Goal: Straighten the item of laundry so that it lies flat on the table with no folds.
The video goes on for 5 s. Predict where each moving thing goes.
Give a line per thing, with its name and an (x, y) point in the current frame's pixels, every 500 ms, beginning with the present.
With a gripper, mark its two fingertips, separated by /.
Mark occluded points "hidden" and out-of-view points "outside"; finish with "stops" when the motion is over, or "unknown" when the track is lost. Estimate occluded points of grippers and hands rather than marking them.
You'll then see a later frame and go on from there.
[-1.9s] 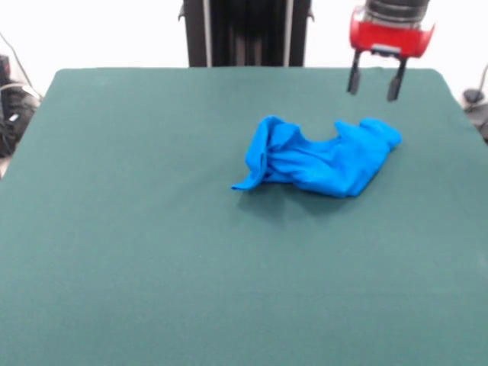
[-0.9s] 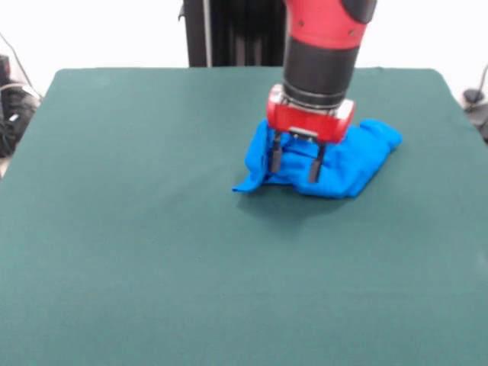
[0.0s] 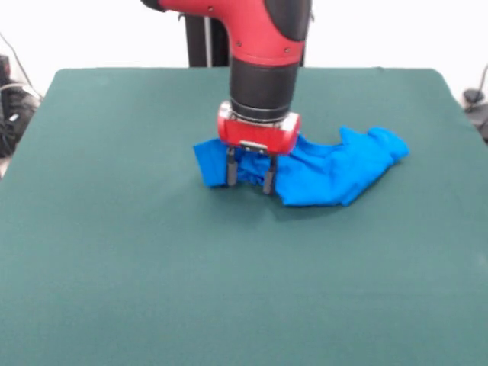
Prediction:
gripper: (267, 192)/(239, 186) (240, 148)/(214, 143) (254, 126)/(227, 122) (284, 125)/(255, 122) (300, 139)/(271, 137) (304, 147)/(276, 145) (312, 149)/(285, 147) (319, 149)/(293, 148) (307, 151)/(307, 151) (316, 152)/(297, 151) (317, 157)/(291, 155)

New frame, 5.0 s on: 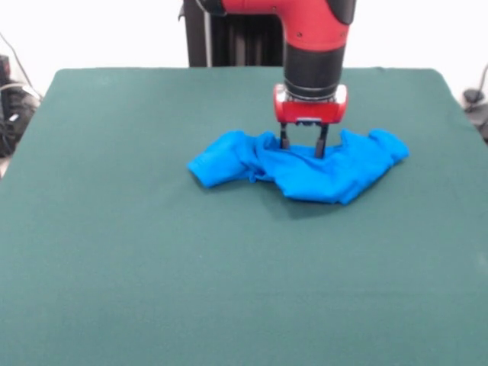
blue t-shirt: (303, 166) (301, 168) (298, 165) (298, 165) (296, 169) (288, 151) (284, 141) (279, 135) (271, 132) (245, 107) (173, 92)
gripper: (316, 160)/(290, 159) (308, 163)/(288, 162) (295, 163)/(295, 163) (295, 163)/(295, 163) (298, 159)/(298, 159) (289, 123)/(289, 123) (278, 106)/(278, 106) (275, 102)/(275, 102) (265, 100)/(265, 100) (229, 67)/(229, 67) (140, 49)/(140, 49)

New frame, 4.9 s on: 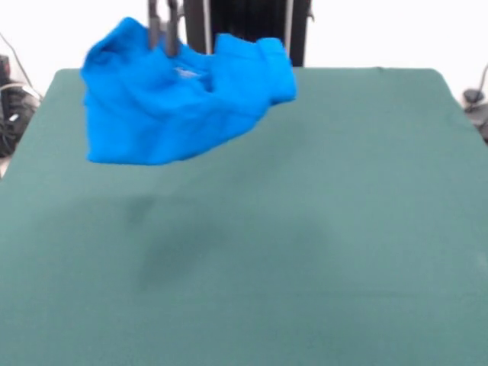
blue t-shirt: (178, 95) (149, 81) (209, 82) (283, 105) (304, 133) (308, 141) (308, 143) (306, 149) (301, 168) (292, 175) (295, 182)
gripper: (176, 56)/(176, 56) (122, 41)/(122, 41) (185, 46)/(185, 46) (284, 63)/(284, 63) (315, 104)/(315, 104) (313, 133)/(313, 133) (311, 148)/(311, 148) (309, 155)/(309, 155) (309, 173)/(296, 172) (315, 178)/(286, 175) (314, 185)/(284, 181)

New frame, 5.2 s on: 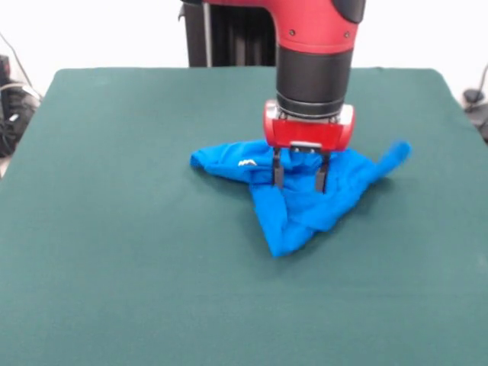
blue t-shirt: (297, 185) (304, 192) (306, 195) stops
gripper: (314, 189)/(283, 186) (326, 211)/(293, 207) (353, 241)/(318, 237) (355, 245)/(320, 242) (365, 244)/(330, 241) (468, 243)/(430, 241) outside/(462, 241) (430, 242)/(389, 237) (355, 230)/(315, 223) (310, 220)/(271, 212) (277, 202)/(243, 195)

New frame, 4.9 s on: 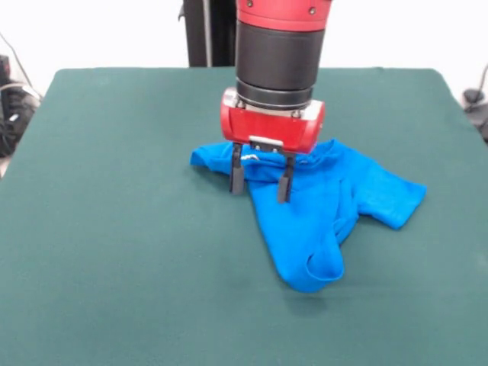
gripper: (279, 203)/(244, 196) (278, 194)/(246, 187) (297, 189)/(266, 183) (324, 186)/(293, 181) (345, 185)/(314, 181) (347, 189)/(316, 185) (348, 198)/(318, 194) (359, 200)/(329, 198) (359, 207)/(330, 205) stops

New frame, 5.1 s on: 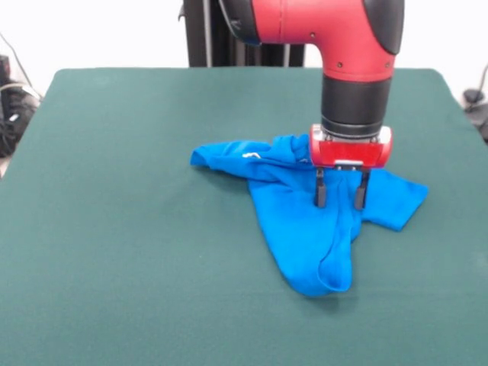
blue t-shirt: (311, 201) (310, 201) (310, 201) (310, 201) (308, 201) (306, 202) (307, 202) (307, 202) (307, 202) (306, 201) (295, 201)
gripper: (357, 210)/(327, 207) (356, 211)/(326, 209) (356, 212)/(326, 210) (356, 211)/(326, 209) (352, 212)/(322, 210) (347, 212)/(317, 211) (347, 212)/(317, 211) (329, 211)/(329, 211) (329, 211)/(329, 211) (311, 205)/(311, 205) (251, 202)/(251, 202)

